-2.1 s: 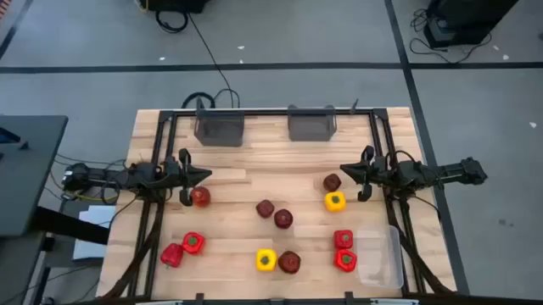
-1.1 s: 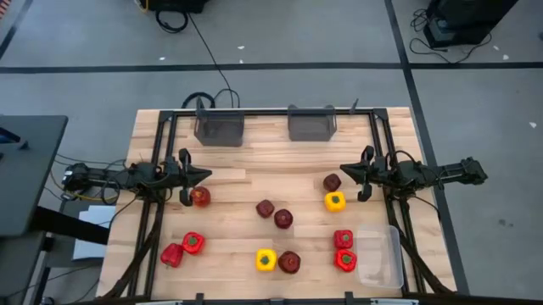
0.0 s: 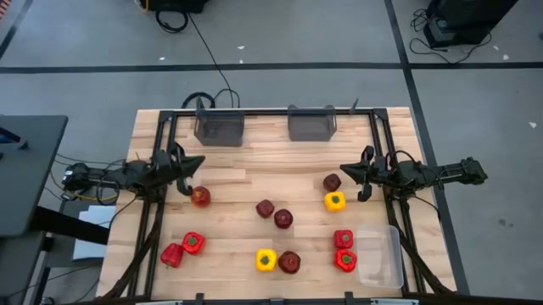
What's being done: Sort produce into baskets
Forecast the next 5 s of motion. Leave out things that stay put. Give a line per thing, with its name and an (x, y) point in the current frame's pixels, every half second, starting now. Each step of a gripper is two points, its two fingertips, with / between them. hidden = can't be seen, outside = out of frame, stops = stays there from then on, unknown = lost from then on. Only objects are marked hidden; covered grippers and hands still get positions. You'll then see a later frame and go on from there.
yellow bell pepper: (335, 202) (335, 202) (335, 202) (335, 202) (335, 202) (335, 202) (322, 175) (307, 141) (298, 115) (298, 116) (297, 121)
robot's left gripper: (205, 156)/(205, 157) (204, 152)/(204, 152) (214, 157)/(214, 158) (238, 170)/(239, 177) (246, 179)/(247, 187) (248, 179)/(250, 186) (248, 179)/(250, 186) (248, 179)/(250, 185) (247, 179)/(250, 185) (247, 182)/(249, 188) (247, 210)/(248, 217)
robot's right gripper: (340, 167)/(340, 165) (351, 148)/(351, 147) (344, 151)/(344, 147) (338, 192)/(339, 185) (335, 203)/(336, 195) (331, 199)/(332, 193) (326, 197)/(326, 196) (308, 131)/(308, 130) (296, 107)/(297, 106) (296, 114)/(298, 112) (291, 109)/(296, 103)

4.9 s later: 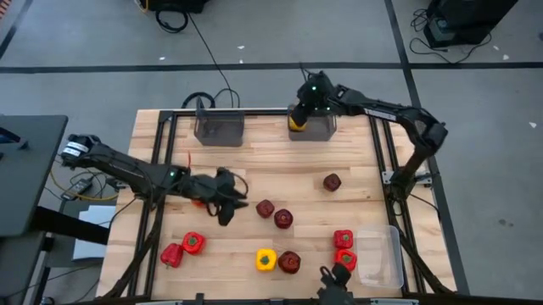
robot's left gripper: (247, 201)/(248, 207) (244, 232)/(245, 239) (252, 255)/(250, 264) (253, 253)/(251, 261) (252, 255)/(249, 267) (255, 252)/(252, 269) stops
robot's right gripper: (293, 108)/(299, 102) (285, 166)/(287, 157) (285, 201)/(288, 192) (282, 250)/(284, 239) (267, 270)/(264, 247) (267, 267)/(266, 244) (265, 272)/(264, 248) (269, 267)/(269, 242) (267, 263)/(269, 236) (269, 268)/(269, 242) (272, 274)/(267, 248)

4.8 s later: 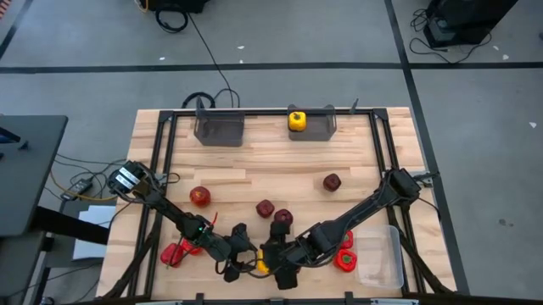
yellow bell pepper: (266, 261) (269, 255) (271, 249) (273, 243) (276, 235) (284, 197) (298, 155) (313, 124) (317, 119) stops
robot's left gripper: (258, 251)/(256, 268) (258, 250)/(256, 267) (259, 245)/(259, 262) (264, 235)/(266, 251) (264, 247)/(265, 260) (266, 241)/(269, 251) (277, 207)/(278, 213) (277, 171)/(280, 176) (276, 172)/(278, 180) (273, 166)/(272, 169) (276, 146)/(274, 150)
robot's right gripper: (269, 271)/(266, 244) (270, 274)/(265, 248) (269, 267)/(266, 242) (274, 253)/(271, 230) (274, 247)/(274, 228) (279, 216)/(281, 196) (302, 146)/(312, 131) (311, 123)/(322, 112) (310, 117)/(324, 106) (303, 110)/(315, 103) (300, 95)/(306, 87)

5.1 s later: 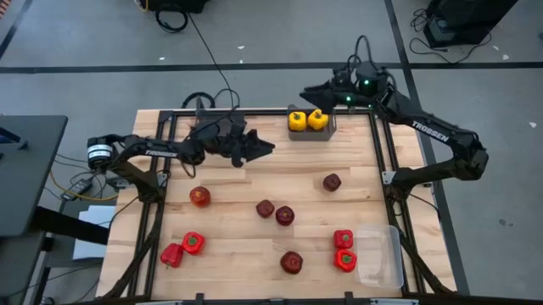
dark red apple: (332, 182) (332, 182) (332, 182) hidden hidden hidden hidden hidden (372, 248) stops
robot's left gripper: (275, 145)/(272, 150) (256, 146)/(256, 149) (248, 154)/(248, 157) (241, 157)/(244, 165) (253, 159)/(257, 168) (254, 163)/(258, 171) (257, 161)/(261, 170) (257, 161)/(261, 169) (244, 170)/(249, 179) (243, 180)/(245, 189) (240, 183)/(242, 193)
robot's right gripper: (299, 96)/(303, 91) (321, 155)/(326, 147) (332, 181)/(341, 169) (325, 185)/(339, 173) (329, 184)/(338, 177) (335, 192)/(343, 184) (360, 230)/(369, 222) (363, 238)/(376, 229) (338, 226)/(357, 216) (287, 219)/(302, 206) (276, 220)/(288, 205)

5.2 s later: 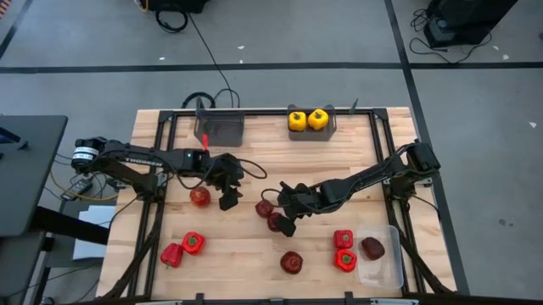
dark red apple: (277, 222) (278, 222) (279, 223) (288, 222) (337, 241) (361, 258) hidden (384, 266) stops
large dark red apple: (291, 263) (291, 263) (291, 263) (291, 263) (291, 263) (291, 263) (291, 263) (291, 263) (291, 262) (290, 260) (298, 248)
robot's left gripper: (241, 187)/(242, 197) (250, 198)/(250, 209) (248, 202)/(249, 213) (247, 199)/(248, 210) (247, 191)/(249, 202) (247, 190)/(249, 202) (247, 191)/(249, 203) (258, 217)/(257, 230) (269, 239)/(267, 252) (276, 242)/(275, 254) (276, 219)/(278, 231)
robot's right gripper: (275, 222)/(284, 204) (282, 233)/(281, 210) (277, 236)/(273, 214) (283, 231)/(283, 215) (338, 248)/(338, 231) (369, 283)/(369, 263) (370, 279)/(373, 254) (326, 255)/(327, 231) (296, 271)/(289, 245) (294, 273)/(287, 249) (294, 260)/(291, 242)

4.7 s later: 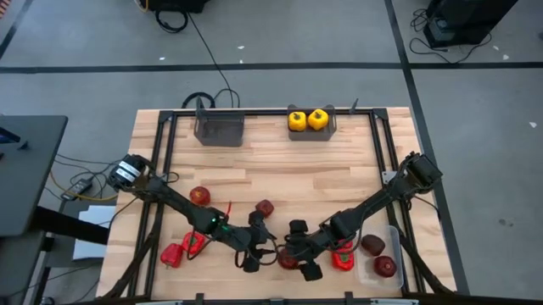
dark red apple: (372, 245) (372, 245) hidden hidden hidden hidden hidden hidden (383, 238) stops
dark red apple: (384, 266) (384, 266) (384, 266) hidden hidden (394, 273) stops
large dark red apple: (288, 258) (305, 241) (361, 245) (367, 250) (373, 256) hidden (375, 258) stops
dark red apple: (265, 208) (265, 208) (265, 208) (265, 208) (265, 208) (265, 208) (266, 209) (279, 207) (301, 203) (308, 203) (311, 202)
robot's left gripper: (277, 238)/(277, 250) (272, 201)/(274, 213) (271, 189)/(274, 201) (266, 190)/(269, 202) (261, 189)/(264, 205) (260, 189)/(264, 208) (264, 198)/(265, 218) (270, 201)/(271, 214) (301, 195)/(300, 211) (309, 193)/(307, 209) (309, 192)/(308, 209)
robot's right gripper: (291, 269)/(286, 247) (308, 250)/(305, 232) (362, 255)/(364, 236) (371, 275)/(377, 254) (369, 267)/(377, 245) (359, 262)/(366, 243) (339, 248)/(347, 231) (334, 242)/(342, 226) (338, 223)/(345, 208) (318, 206)/(323, 185) (305, 216)/(308, 195)

